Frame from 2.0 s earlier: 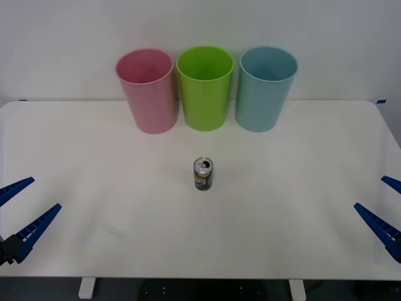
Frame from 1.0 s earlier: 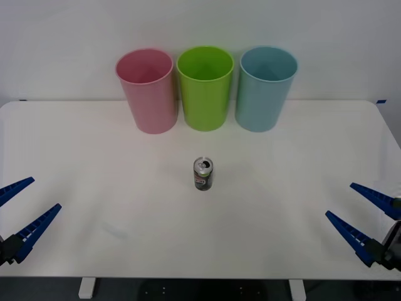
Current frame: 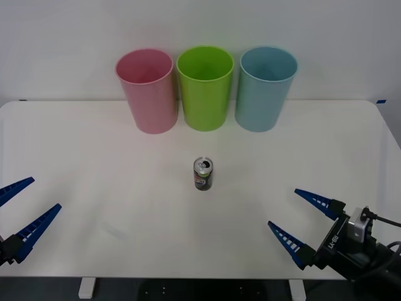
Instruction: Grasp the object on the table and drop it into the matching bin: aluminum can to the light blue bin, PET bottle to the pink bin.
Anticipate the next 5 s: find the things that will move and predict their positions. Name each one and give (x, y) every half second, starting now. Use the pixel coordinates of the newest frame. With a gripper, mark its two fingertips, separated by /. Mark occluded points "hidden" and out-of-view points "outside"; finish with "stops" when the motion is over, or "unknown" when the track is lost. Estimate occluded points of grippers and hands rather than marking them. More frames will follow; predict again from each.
black aluminum soda can: (203, 174) (203, 174) (203, 174) (203, 174) (203, 174) (203, 174) (203, 174) (202, 174) (207, 170) (215, 164) (222, 157)
robot's right gripper: (271, 221)/(295, 192) (244, 212)/(270, 186) (227, 202)/(253, 179) (213, 192)/(239, 171) (199, 184)/(226, 165) (187, 179)/(215, 160) (183, 178)/(210, 160) (194, 171)/(199, 167) (195, 169)/(197, 168) (203, 164)/(204, 163) (215, 148)/(217, 147)

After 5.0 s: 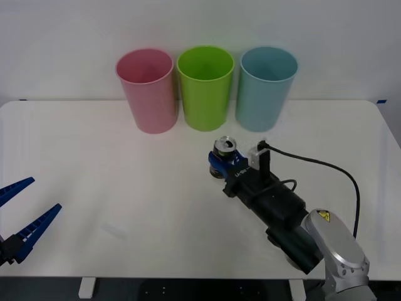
black aluminum soda can: (222, 157) (251, 128) (280, 99) (302, 69) (303, 41) (295, 32) (286, 31) hidden hidden hidden hidden
robot's right gripper: (215, 148)/(217, 147) (239, 122)/(240, 121) (271, 93)/(273, 93) (295, 53)/(297, 53) (296, 30)/(297, 29) (287, 22)/(289, 22) (279, 24)/(283, 24) (264, 26)/(291, 24) (260, 27)/(293, 23) (265, 36)/(298, 29) (272, 76)/(304, 62)

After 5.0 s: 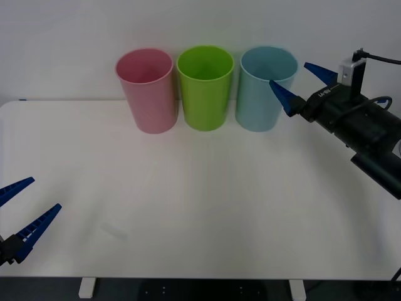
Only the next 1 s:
robot's right gripper: (272, 76)/(304, 62) (277, 142)/(305, 115) (289, 192)/(310, 159)

